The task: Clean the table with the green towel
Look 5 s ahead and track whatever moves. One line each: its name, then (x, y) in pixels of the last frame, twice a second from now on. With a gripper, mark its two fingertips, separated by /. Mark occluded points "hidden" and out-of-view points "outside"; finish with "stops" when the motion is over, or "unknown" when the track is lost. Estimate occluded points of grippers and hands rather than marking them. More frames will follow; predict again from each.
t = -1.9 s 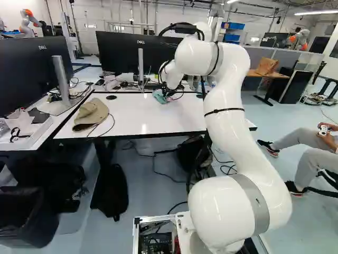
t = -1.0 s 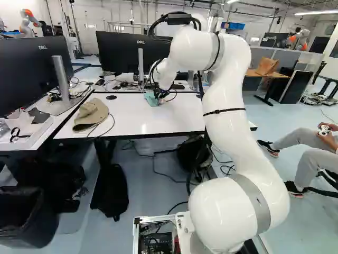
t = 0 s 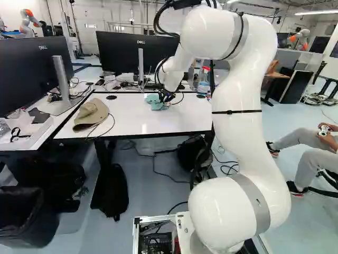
green towel: (156, 102) (161, 102) (162, 99) (160, 97) (157, 99) (155, 101) (153, 103) (157, 104) (162, 105) (167, 107) (173, 108)
robot's right gripper: (162, 104)/(164, 104) (167, 102)/(169, 103) (168, 100)/(170, 100) (164, 98)/(166, 98) (159, 98)/(161, 99) (156, 101)/(158, 101) (157, 104)/(159, 104) (161, 105)/(164, 106) (165, 102)/(167, 103) (172, 102)/(175, 103) (180, 104)/(182, 105)

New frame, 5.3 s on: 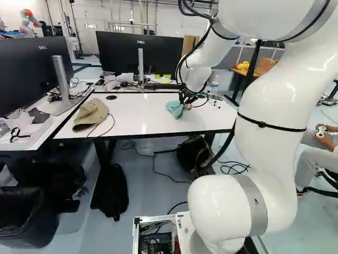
green towel: (175, 109) (175, 108) (171, 103) (166, 100) (164, 103) (166, 106) (170, 110) (172, 117) stops
robot's right gripper: (182, 105)/(184, 106) (181, 103)/(183, 104) (174, 96)/(177, 97) (168, 93)/(170, 94) (167, 96)/(169, 96) (170, 99)/(173, 99) (171, 99)/(175, 100) (164, 96)/(184, 101) (164, 96)/(185, 101) (169, 95)/(189, 101) (170, 96)/(190, 102)

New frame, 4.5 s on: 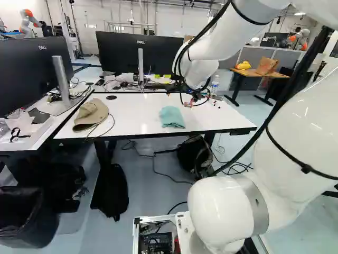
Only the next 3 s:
robot's right gripper: (169, 95)/(189, 101) (170, 96)/(190, 102) (171, 98)/(192, 104) (173, 102)/(194, 106) (174, 107)/(196, 110) (174, 112)/(196, 113) (174, 115)/(196, 115)

